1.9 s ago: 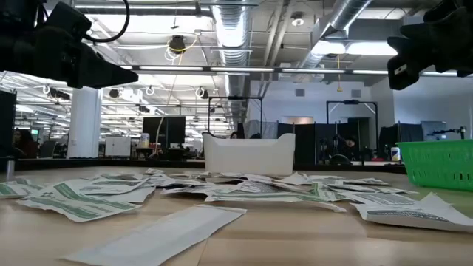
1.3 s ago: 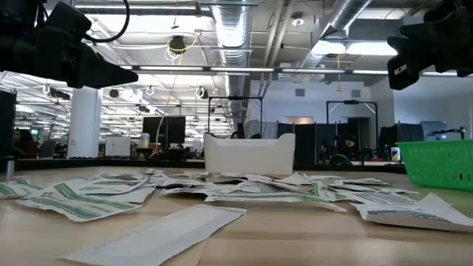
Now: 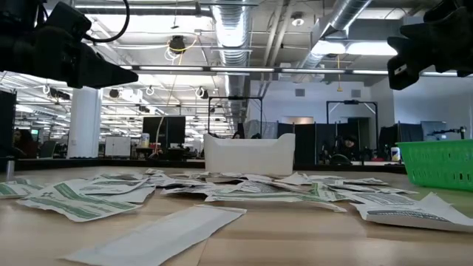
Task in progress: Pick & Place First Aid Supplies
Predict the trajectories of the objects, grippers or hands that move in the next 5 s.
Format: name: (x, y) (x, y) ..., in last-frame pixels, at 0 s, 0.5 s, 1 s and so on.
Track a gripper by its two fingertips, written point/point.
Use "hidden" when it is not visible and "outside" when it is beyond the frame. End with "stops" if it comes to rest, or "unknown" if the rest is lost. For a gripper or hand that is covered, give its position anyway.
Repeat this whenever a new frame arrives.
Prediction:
robot's left gripper: (141, 77)/(140, 75) (141, 77)/(140, 75) (141, 77)/(140, 75) (142, 73)/(140, 71) (142, 27)/(140, 22) (177, 10)/(176, 4) (216, 49)/(218, 46) (217, 53)/(219, 50) stops
robot's right gripper: (398, 33)/(388, 42) (398, 33)/(388, 42) (398, 33)/(387, 42) (398, 33)/(387, 42) (398, 33)/(387, 42) (396, 32)/(386, 40) (378, 22)/(371, 31) outside/(332, 2) (299, 80)/(300, 84) (303, 128)/(308, 133) (312, 142)/(316, 145)

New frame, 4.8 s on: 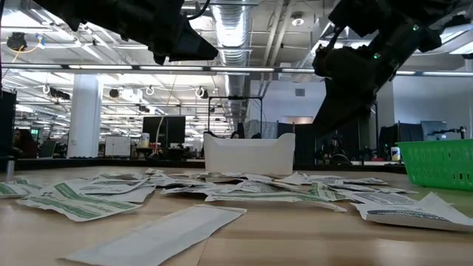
robot's right gripper: (312, 134)/(316, 138) (309, 145)/(312, 148) (306, 150)/(308, 152) (304, 159)/(307, 161) (301, 165)/(304, 166) (276, 136)/(280, 141) (295, 6)/(292, 18) outside (202, 41)/(204, 47) (209, 62)/(211, 69) (258, 49)/(258, 56)

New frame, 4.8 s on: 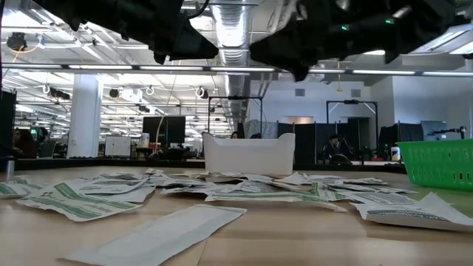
white bandage packet: (294, 179) (294, 179) (294, 179) (294, 179) (294, 179) (294, 179) (294, 179) (296, 178) (321, 158) (373, 127) (416, 123)
robot's left gripper: (217, 54)/(220, 51) (217, 54)/(220, 51) (216, 46)/(218, 43) (196, 78)/(197, 76) (203, 88)/(205, 86) (204, 87)/(205, 85) (204, 86)/(206, 84) (205, 86)/(206, 83) (205, 85)/(206, 83) (205, 85)/(207, 83) (208, 82)/(210, 80)
robot's right gripper: (250, 47)/(251, 54) (250, 66)/(251, 70) (197, 73)/(200, 77) (199, 102)/(203, 104) (273, 155)/(274, 155) (272, 159)/(273, 159) (268, 173)/(270, 172) (273, 180)/(274, 179) (277, 135)/(277, 135) (393, 107)/(393, 107) (418, 97)/(418, 97)

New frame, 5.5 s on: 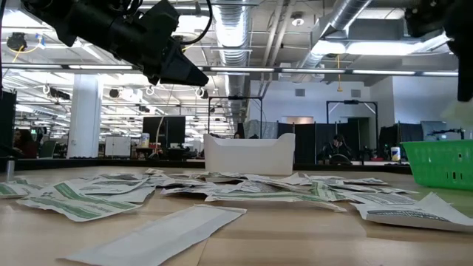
white bandage packet: (327, 180) (327, 180) (327, 180) (327, 180) (327, 180) (334, 174) (341, 173) (341, 181) (338, 179) (334, 174) (335, 172)
white bandage packet: (287, 179) (287, 179) (287, 179) (287, 179) (287, 179) (288, 179) (289, 179) (290, 178) (291, 178) (294, 179) (297, 178)
robot's right gripper: (466, 100)/(466, 100) (446, 110)/(448, 111) (357, 84)/(356, 87) (323, 126)/(323, 128) (304, 165)/(308, 164) (309, 181)/(311, 180) (309, 146)/(309, 146) (323, 161)/(322, 160) (328, 181)/(328, 179) (338, 192)/(338, 191) (347, 131)/(347, 131)

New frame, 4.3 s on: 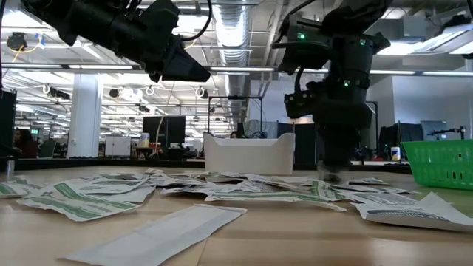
white bandage packet: (293, 179) (297, 178) (298, 178) (299, 178) (299, 178) (297, 178) (292, 178) (287, 178) (287, 177) (295, 168) (346, 124)
robot's right gripper: (333, 186)/(334, 184) (329, 161)/(329, 161) (440, 105)/(440, 105) outside/(472, 127) (357, 110)/(357, 111) (323, 159)/(326, 159) (308, 176)/(311, 176) (298, 172)/(301, 172) (304, 177)/(307, 177) (305, 178)/(306, 178) (352, 115)/(352, 115)

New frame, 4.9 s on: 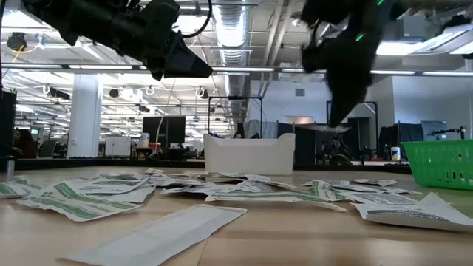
white bandage packet: (322, 128) (442, 107) hidden hidden hidden hidden hidden hidden hidden hidden hidden
green-striped bandage packet: (202, 176) (202, 176) (202, 176) (202, 176) (202, 176) (202, 176) (205, 163) (219, 97) (234, 31) (239, 43) (245, 55)
robot's left gripper: (212, 73)/(214, 71) (212, 73)/(214, 71) (212, 73)/(214, 70) (213, 71)/(215, 68) (220, 105)/(221, 101) (217, 151)/(219, 150) (210, 178)/(213, 179) (228, 99)/(228, 99) (239, 3)/(239, 2) (260, 24)/(260, 23) (256, 33)/(256, 32)
robot's right gripper: (331, 127)/(331, 127) (454, 101)/(454, 101) outside (395, 103)/(394, 104) (337, 69)/(335, 72) (337, 72)/(335, 75) (337, 72)/(335, 75) (327, 73)/(327, 75) (271, 43)/(270, 45) (261, 46)/(260, 48) (272, 61)/(270, 62)

